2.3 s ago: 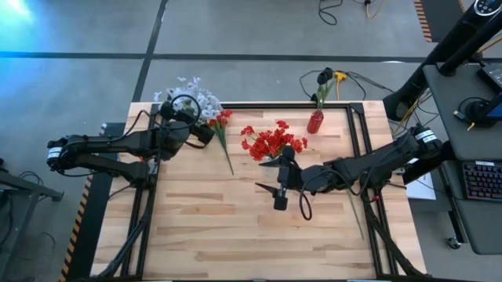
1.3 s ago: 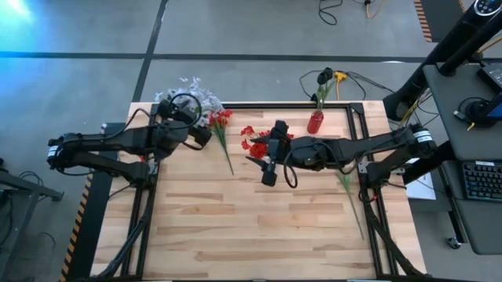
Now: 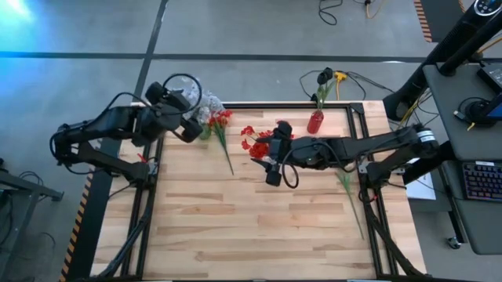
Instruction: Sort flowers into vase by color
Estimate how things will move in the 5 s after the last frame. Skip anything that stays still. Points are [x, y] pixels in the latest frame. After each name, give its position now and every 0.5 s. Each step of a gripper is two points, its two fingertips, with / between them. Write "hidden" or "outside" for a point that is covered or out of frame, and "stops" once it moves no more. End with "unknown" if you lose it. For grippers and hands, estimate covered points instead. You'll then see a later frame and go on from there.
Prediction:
red flower bunch with green stem: [223, 138] [223, 138] [223, 138] [223, 138] [223, 138] [223, 138] [223, 138] [223, 138] [223, 138] [230, 137] [236, 139]
robot's left gripper: [185, 92]/[200, 108] [188, 97]/[203, 113] [202, 139]/[216, 154] [203, 175]/[217, 188] [219, 173]/[234, 181] [220, 176]/[234, 184] [219, 169]/[232, 173] [220, 161]/[234, 164] [224, 159]/[235, 161] [228, 161]/[231, 161] [228, 164]/[229, 164]
robot's right gripper: [251, 158]/[255, 141] [261, 158]/[264, 141] [268, 161]/[271, 144] [276, 161]/[280, 145] [278, 162]/[281, 145] stops

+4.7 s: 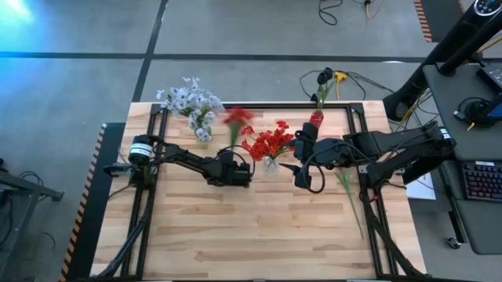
red flower bunch with green stem: [235, 136] [238, 140] [235, 154] [228, 166] [225, 177] [229, 193] [229, 200] [236, 197] [245, 195] [250, 192] [253, 188]
robot's left gripper: [229, 162]/[229, 162] [228, 167]/[228, 167] [218, 179]/[218, 179] [208, 188]/[208, 188] [198, 199]/[198, 199] [193, 214]/[193, 214] [194, 212]/[194, 212] [205, 208]/[205, 208] [210, 212]/[210, 212] [212, 209]/[212, 209] [215, 203]/[215, 203]
robot's right gripper: [280, 163]/[283, 146] [281, 163]/[284, 146] [281, 163]/[284, 146] [281, 163]/[284, 146] [283, 159]/[286, 142] [283, 177]/[283, 157] [278, 204]/[279, 183] [242, 224]/[244, 202] [233, 223]/[233, 202] [230, 210]/[232, 189] [228, 207]/[228, 189]

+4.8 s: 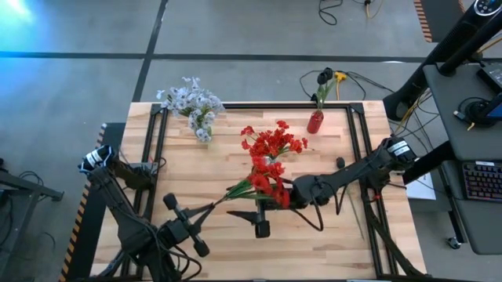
red flower bunch with green stem: [252, 189] [255, 186] [258, 179] [264, 167] [272, 157] [274, 158] [278, 160] stops
robot's left gripper: [214, 205]/[214, 205] [215, 203]/[215, 203] [212, 199]/[218, 207] [210, 193]/[220, 209] [213, 182]/[222, 196] [214, 171]/[221, 183] [246, 207]/[244, 219] [245, 207]/[243, 219] [229, 195]/[229, 208] stops
robot's right gripper: [229, 210]/[228, 190] [227, 196]/[227, 186] [227, 190]/[227, 189] [255, 165]/[256, 164] [269, 159]/[270, 158] [266, 162]/[266, 162] [267, 165]/[267, 164] stops

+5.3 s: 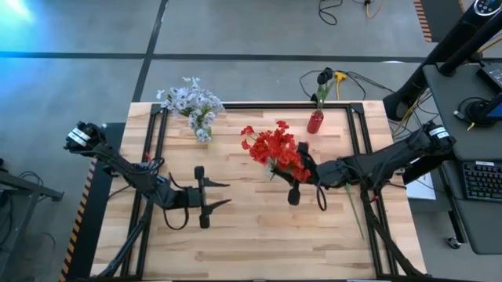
robot's left gripper: [229, 187]/[231, 199] [229, 187]/[231, 199] [230, 187]/[231, 200] [226, 177]/[230, 189] [227, 173]/[231, 184] stops
robot's right gripper: [271, 169]/[271, 168] [271, 174]/[272, 173] [271, 174]/[272, 173] [274, 170]/[274, 169] [276, 161]/[276, 160] [274, 160]/[274, 159] stops

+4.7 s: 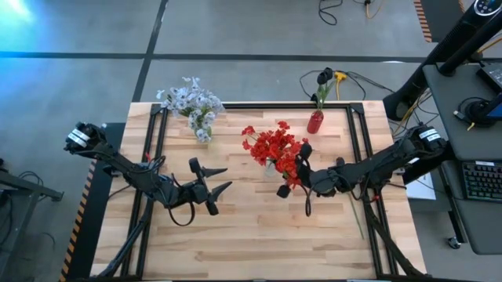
robot's right gripper: [272, 159]/[272, 159] [271, 160]/[272, 158] [270, 162]/[274, 156] [269, 168]/[275, 157] [269, 173]/[277, 159] [271, 173]/[279, 158] [272, 170]/[278, 158] [271, 166]/[277, 157] [272, 167]/[278, 157] [272, 172]/[280, 155] [276, 175]/[284, 159]

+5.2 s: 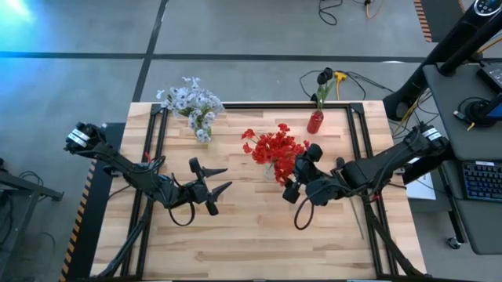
robot's left gripper: [227, 170]/[232, 181] [227, 170]/[232, 181] [228, 170]/[232, 181] [228, 170]/[232, 181] [228, 170]/[232, 181] [230, 176]/[233, 188] [236, 183]/[239, 196] [255, 187]/[260, 199] [260, 189]/[265, 200] [264, 182]/[268, 193] [267, 170]/[272, 181]
robot's right gripper: [276, 170]/[285, 156] [271, 168]/[278, 156] [270, 167]/[278, 154] [274, 166]/[283, 150] [277, 172]/[285, 156] [282, 168]/[291, 152] [292, 170]/[300, 152] [294, 169]/[301, 151] [295, 172]/[301, 153] [300, 167]/[306, 148] [300, 167]/[306, 149]

